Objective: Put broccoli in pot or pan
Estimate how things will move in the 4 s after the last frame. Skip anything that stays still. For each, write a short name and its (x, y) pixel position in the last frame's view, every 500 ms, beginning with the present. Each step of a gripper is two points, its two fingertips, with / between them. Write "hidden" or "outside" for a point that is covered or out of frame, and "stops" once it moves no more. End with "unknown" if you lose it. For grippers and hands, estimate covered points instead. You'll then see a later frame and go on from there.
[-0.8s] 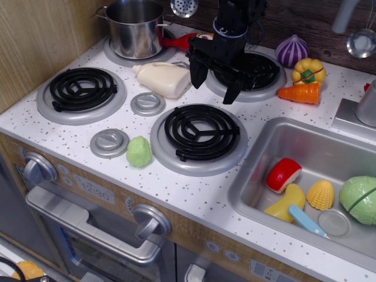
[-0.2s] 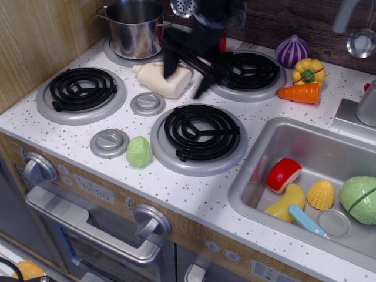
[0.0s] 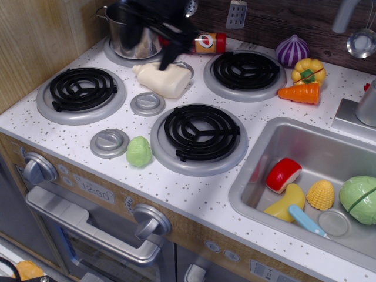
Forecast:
light green toy broccoli: (139, 152) (139, 152) (139, 152) (139, 152) (134, 150) (126, 117) (107, 46) (102, 5) (124, 18)
black robot gripper: (130, 47)/(162, 69) (115, 94)/(149, 113) (110, 130)/(145, 146) (115, 141)/(149, 156) (116, 152)/(146, 167) (109, 121)/(137, 135) (95, 50)/(116, 64) (94, 6)/(109, 21) (105, 10)/(128, 7)

